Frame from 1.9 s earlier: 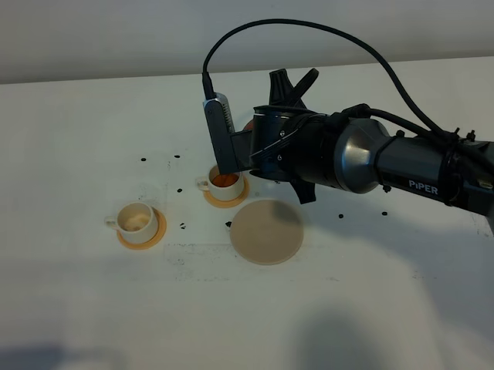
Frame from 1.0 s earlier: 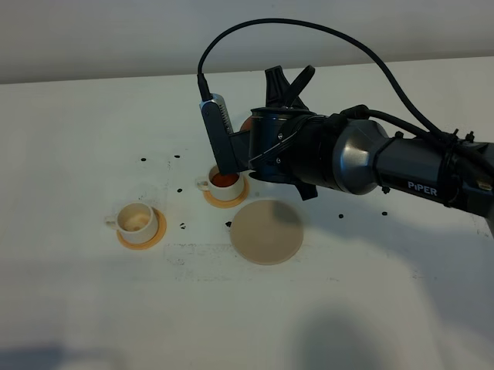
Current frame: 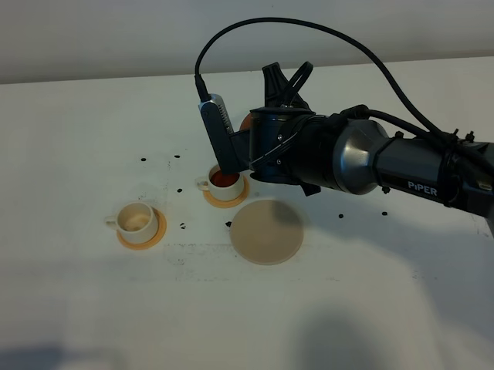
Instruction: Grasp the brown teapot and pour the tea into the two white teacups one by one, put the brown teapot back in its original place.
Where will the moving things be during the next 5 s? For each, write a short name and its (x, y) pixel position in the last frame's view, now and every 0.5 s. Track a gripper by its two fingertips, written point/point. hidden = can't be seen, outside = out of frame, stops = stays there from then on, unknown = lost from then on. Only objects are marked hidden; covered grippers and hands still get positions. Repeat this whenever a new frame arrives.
brown teapot: (264, 140) (264, 144) (264, 148) (262, 144) (259, 138) (265, 144) (269, 153) (273, 152) (249, 156) (204, 169) (171, 181)
black robot gripper: (296, 132)/(293, 125) (297, 140)/(295, 133) (297, 149)/(296, 141) (294, 153)/(295, 146) (289, 156)/(293, 149) (295, 162)/(299, 156) (298, 170)/(303, 164) (302, 169)/(307, 163) (280, 173)/(284, 166) (239, 183)/(242, 176) (209, 193)/(211, 185)

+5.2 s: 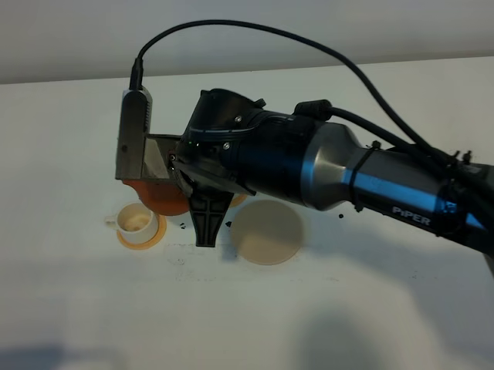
brown teapot: (168, 186) (171, 180) (164, 182) (161, 176) (158, 169) (157, 168) (155, 165) (160, 167) (165, 171) stops
black robot gripper: (207, 196)/(208, 188) (209, 183)/(209, 175) (201, 180)/(199, 173) (197, 172)/(195, 164) (194, 162)/(191, 154) (192, 160)/(189, 152) (189, 156)/(186, 148) (193, 156)/(190, 149) (199, 158)/(195, 151) stops

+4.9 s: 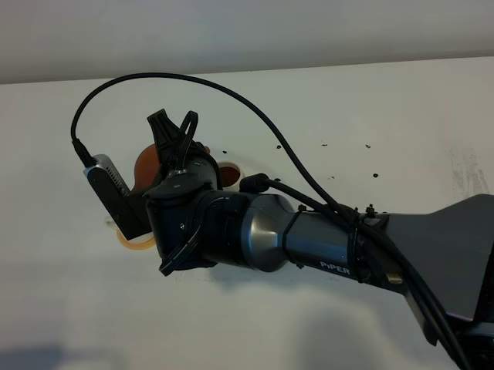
brown teapot: (166, 170) (164, 167) (162, 165) (161, 164) (160, 162) (159, 161) stops
black robot gripper: (200, 156)/(195, 149) (198, 152)/(194, 145) (196, 149)/(192, 142) (195, 146)/(190, 139) (194, 143)/(188, 137) (193, 141)/(187, 135) (192, 139)/(186, 133) (191, 138)/(185, 132) stops

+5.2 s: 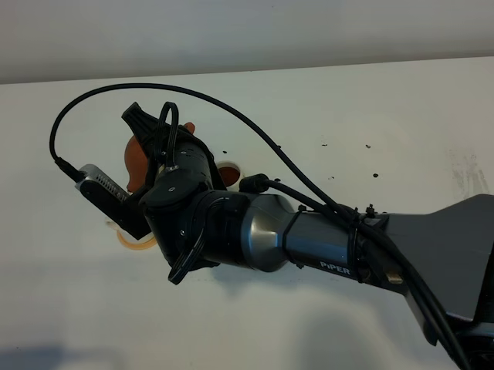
brown teapot: (156, 159) (158, 167) (161, 175) (163, 195) (168, 223) (177, 243) (185, 237) (214, 198) (250, 208) (261, 214) (263, 217)
black robot gripper: (188, 135)/(182, 129) (192, 151)/(188, 144) (196, 166)/(193, 159) (197, 208)/(199, 201) (199, 244)/(204, 238) (205, 265)/(211, 259) (214, 259)/(219, 253) (243, 221)/(248, 215) (277, 232)/(282, 226) (286, 239)/(292, 232) (288, 242)/(293, 235)

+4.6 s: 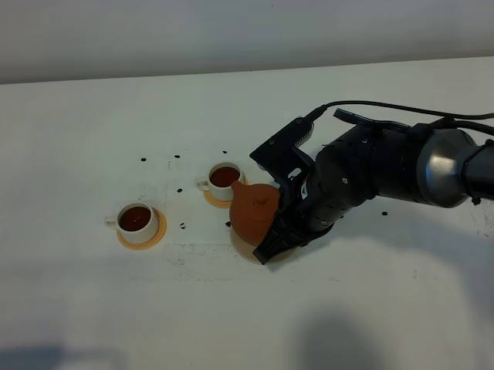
black robot gripper: (287, 240)/(293, 234) (288, 242)/(293, 236) (289, 245)/(294, 239) (290, 247)/(296, 241) (289, 248)/(297, 240) (292, 251)/(312, 233) (334, 241)/(354, 223) (419, 241)/(434, 220) outside outside outside

